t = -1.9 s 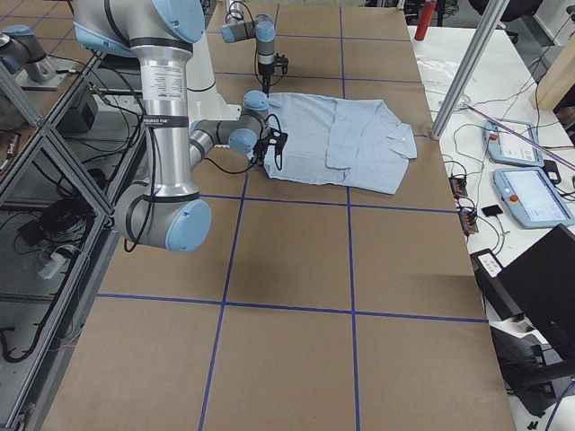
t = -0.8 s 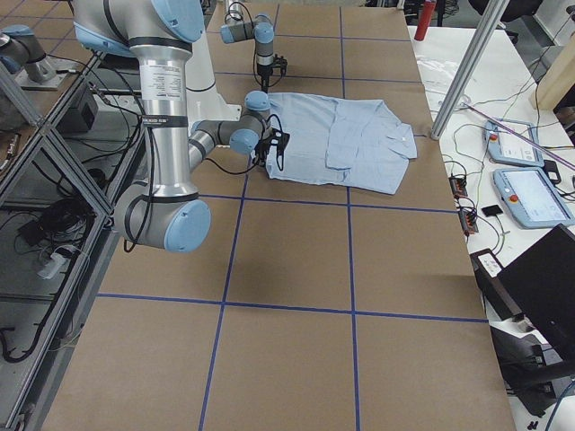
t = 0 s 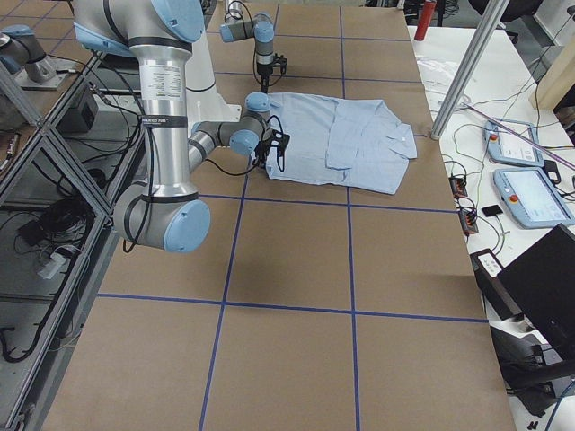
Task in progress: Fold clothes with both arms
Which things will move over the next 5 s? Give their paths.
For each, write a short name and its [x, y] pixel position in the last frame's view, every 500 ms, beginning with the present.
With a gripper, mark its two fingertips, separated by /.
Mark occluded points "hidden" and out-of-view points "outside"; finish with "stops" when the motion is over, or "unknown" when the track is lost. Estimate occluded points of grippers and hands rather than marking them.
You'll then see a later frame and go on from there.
robot's left gripper: [266, 92]/[265, 98] [267, 92]/[266, 98] [268, 92]/[267, 98] [268, 93]/[267, 99] [268, 93]/[267, 99] [268, 95]/[267, 98] [268, 95]/[267, 98] [268, 96]/[268, 97] [269, 95]/[269, 95] [273, 87]/[273, 87] [279, 85]/[279, 85]
robot's right gripper: [263, 168]/[263, 168] [263, 168]/[263, 168] [264, 168]/[264, 168] [264, 168]/[264, 168] [264, 168]/[264, 169] [264, 168]/[264, 169] [264, 169]/[264, 169] [265, 169]/[265, 169] [266, 168]/[266, 168] [274, 163]/[274, 163] [280, 161]/[280, 161]

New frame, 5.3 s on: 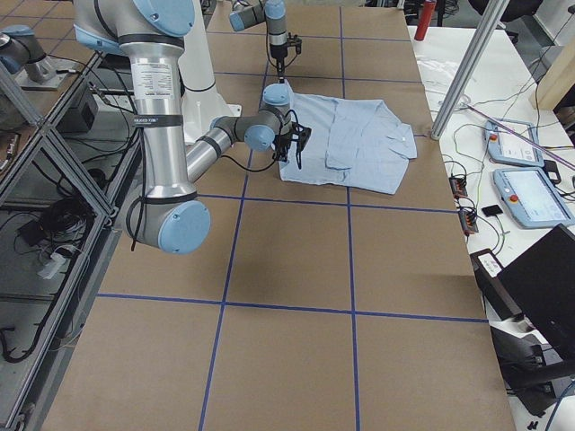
light blue shirt: [342, 141] [344, 141] [346, 140] [352, 141] [358, 141] [364, 141] stops
robot's left gripper: [282, 84]/[282, 84] [284, 83]/[284, 83] [287, 81]/[287, 81] [313, 73]/[313, 73] [346, 78]/[346, 78] [363, 83]/[363, 83] [368, 87]/[368, 87] [373, 89]/[373, 89] [377, 91]/[377, 91] [379, 93]/[379, 93] [379, 91]/[380, 95]
robot's right gripper: [284, 161]/[284, 161] [288, 161]/[288, 161] [296, 158]/[296, 158] [318, 149]/[318, 149] [351, 151]/[351, 151] [372, 154]/[372, 154] [381, 158]/[381, 158] [385, 162]/[385, 162] [390, 170]/[390, 171] [391, 173]/[391, 173] [389, 168]/[385, 175]

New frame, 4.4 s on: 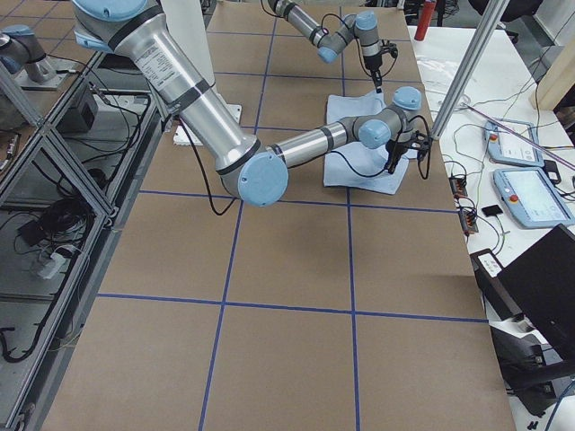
light blue shirt: [367, 144] [367, 144] [367, 145] [367, 145] [367, 145] [367, 145] [367, 145] [367, 145] [367, 145] [363, 148] [350, 153]
robot's right gripper: [391, 173]/[391, 173] [389, 170]/[387, 174] [386, 161]/[379, 177] [357, 161]/[351, 178] [336, 170]/[331, 187] [333, 175]/[329, 191] [332, 178]/[329, 190] [329, 178]/[326, 190] [328, 181]/[326, 187] [327, 182]/[327, 183] [307, 184]/[307, 185]

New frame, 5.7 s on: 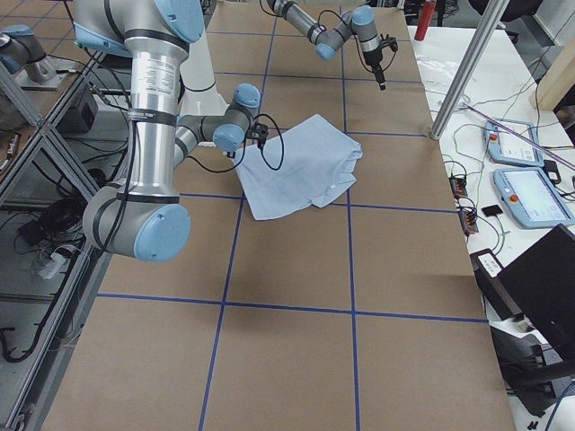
light blue shirt: [297, 168] [286, 169] [274, 169] [268, 170] [269, 169] [270, 169] [270, 169] [271, 169] [274, 167] [296, 153] [318, 142]
robot's left gripper: [379, 82]/[383, 90] [375, 81]/[378, 89] [361, 90]/[363, 97] [325, 101]/[326, 108] [306, 113]/[306, 120] [304, 118]/[304, 124] [304, 120]/[305, 125] [304, 122]/[304, 124] [310, 119]/[310, 120] [338, 110]/[338, 110] [371, 107]/[371, 108]
robot's right gripper: [232, 157]/[232, 157] [212, 144]/[211, 149] [253, 127]/[251, 143] [288, 112]/[285, 133] [299, 105]/[295, 127] [301, 104]/[297, 126] stops

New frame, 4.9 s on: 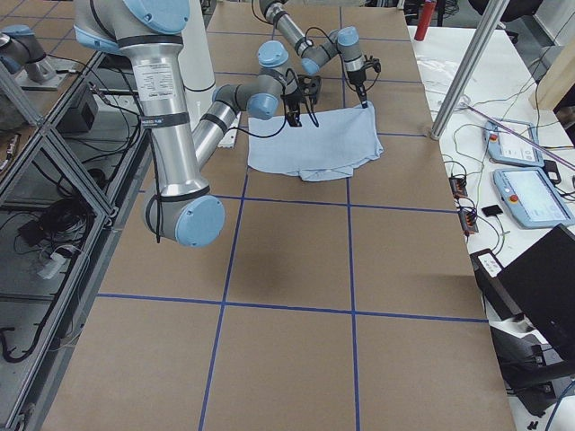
light blue shirt: [314, 142] [329, 141] stops
robot's left gripper: [363, 108]/[363, 109] [384, 110]/[384, 110] [389, 112]/[389, 112] [388, 103]/[391, 109] [364, 86]/[367, 93] [322, 74]/[323, 77] [283, 93]/[286, 96] [274, 108]/[277, 112] stops

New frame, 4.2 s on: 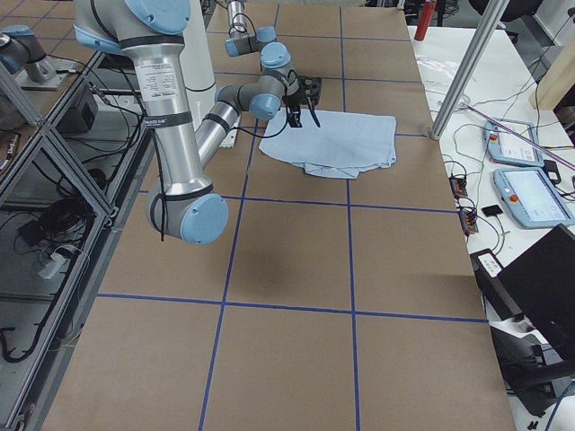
robot's right gripper: [304, 105]/[300, 126] [304, 105]/[300, 126] [304, 105]/[300, 126] [305, 105]/[300, 126] [305, 105]/[301, 127] [305, 110]/[300, 131] [292, 122]/[286, 141] [275, 135]/[264, 150] [275, 135]/[262, 147] [272, 135]/[258, 147] [270, 137]/[256, 149]

